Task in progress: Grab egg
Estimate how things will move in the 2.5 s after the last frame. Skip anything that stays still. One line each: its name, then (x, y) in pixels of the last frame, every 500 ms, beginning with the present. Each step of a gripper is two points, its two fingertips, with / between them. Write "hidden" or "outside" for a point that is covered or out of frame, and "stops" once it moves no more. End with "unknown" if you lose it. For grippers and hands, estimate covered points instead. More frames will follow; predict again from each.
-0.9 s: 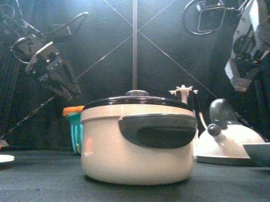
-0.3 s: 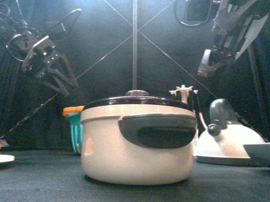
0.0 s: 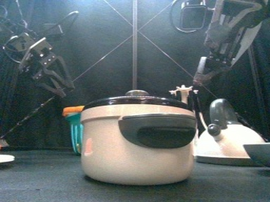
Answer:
left gripper: (63, 97)/(73, 89) (60, 100)/(70, 93) (60, 101)/(70, 94) (58, 102)/(68, 96) (56, 106)/(66, 100) (54, 107)/(64, 103)
right gripper: (194, 83)/(200, 85) (192, 85)/(197, 86) (189, 87)/(194, 89) (154, 97)/(159, 99) (125, 105)/(138, 110) (126, 116)/(139, 120)

